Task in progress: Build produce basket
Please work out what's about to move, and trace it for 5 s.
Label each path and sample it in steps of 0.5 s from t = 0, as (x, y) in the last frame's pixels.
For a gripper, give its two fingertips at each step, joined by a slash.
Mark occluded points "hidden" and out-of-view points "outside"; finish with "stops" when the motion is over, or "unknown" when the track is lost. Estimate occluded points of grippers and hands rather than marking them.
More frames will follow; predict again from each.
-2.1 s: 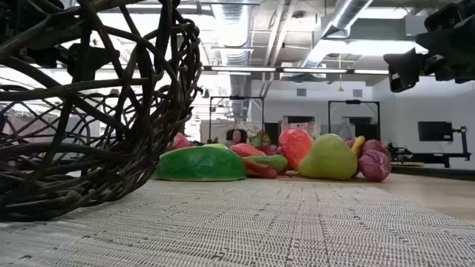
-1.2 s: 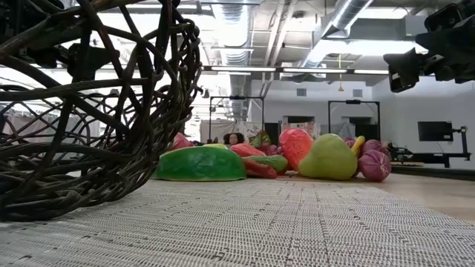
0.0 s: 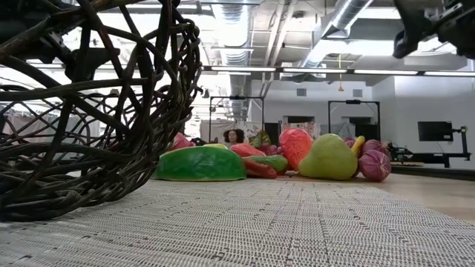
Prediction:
robot's left gripper: (120, 51)/(96, 18) (124, 62)/(114, 31) (122, 44)/(120, 16) (143, 65)/(157, 49) (127, 114)/(145, 115) (123, 129)/(140, 130) (127, 146)/(144, 148) (128, 148)/(142, 148) (132, 133)/(146, 131) (147, 73)/(155, 56) outside
robot's right gripper: outside/(393, 1) outside (386, 5)/(370, 29) (366, 42)/(362, 64) (364, 63)/(361, 85) (364, 65)/(361, 86) (364, 70)/(361, 90) stops

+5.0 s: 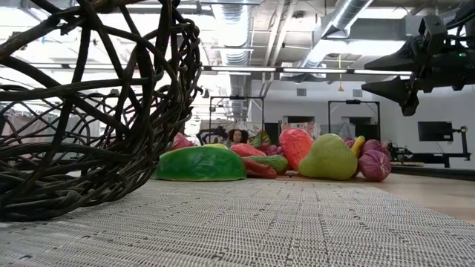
red tomato: hidden hidden hidden (21, 57) (7, 134) (34, 131) (50, 136) stops
robot's left gripper: outside outside outside (48, 90)/(8, 55) (38, 122)/(5, 113) (63, 92)/(24, 82) (126, 42)/(126, 46) (144, 82)/(143, 84) (128, 126)/(122, 130) (127, 143)/(120, 148) (130, 145)/(126, 151)

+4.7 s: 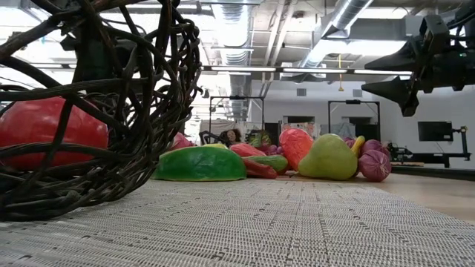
reddish-brown chili pepper: hidden hidden hidden hidden hidden hidden (159, 79) (120, 59) (71, 36) (39, 41) (23, 59)
robot's left gripper: (124, 147)/(117, 152) (131, 144)/(131, 149) (130, 164)/(130, 171) (127, 170)/(129, 175) (129, 171)/(131, 173) (138, 151)/(141, 152) (168, 98)/(171, 95) (169, 45)/(169, 33) (90, 33)/(91, 15) (10, 62)/(18, 46) outside

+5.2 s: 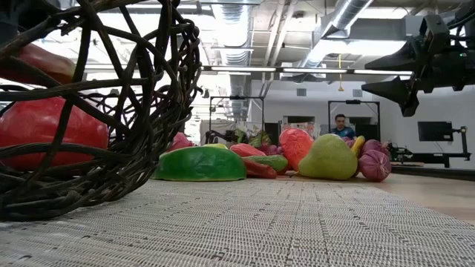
red tomato: (50, 136) (62, 137) stops
reddish-brown chili pepper: (21, 62) (6, 100) (4, 150) stops
pink dragon fruit: (171, 151) (171, 151) (171, 151) (171, 151) (171, 151) (171, 151) (171, 151) (172, 150) (171, 122) (172, 54) (143, 1)
robot's left gripper: outside/(6, 66) outside outside outside (128, 34)/(137, 6) (151, 81)/(170, 69) (162, 142)/(189, 142) (159, 156)/(182, 158) (167, 139)/(179, 139) (190, 73)/(199, 65) outside

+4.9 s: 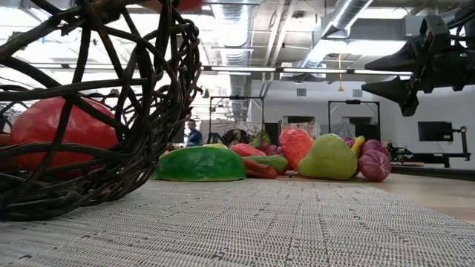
pink dragon fruit: (172, 1) (26, 1) (19, 56) (39, 66) (45, 79) (54, 67) (56, 74) (56, 87) (56, 100) (56, 106) (56, 108)
robot's left gripper: outside outside outside (44, 66)/(20, 22) (55, 83)/(36, 41) (61, 74)/(37, 17) (85, 89)/(69, 9) (81, 81)/outside (73, 73)/outside (154, 16)/outside (189, 63)/(207, 34)

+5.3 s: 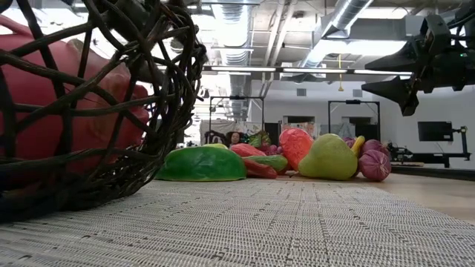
green melon wedge: (199, 164) (199, 164) (199, 164) (197, 164) (194, 164) (193, 163) (207, 128) (221, 93) hidden hidden hidden
robot's left gripper: (183, 92)/(209, 66) (238, 115)/(261, 97) (228, 148)/(248, 153) (211, 147)/(229, 157) (204, 166)/(218, 181) (207, 168)/(216, 177) (220, 150)/(229, 156) (230, 74)/(237, 76) outside outside outside

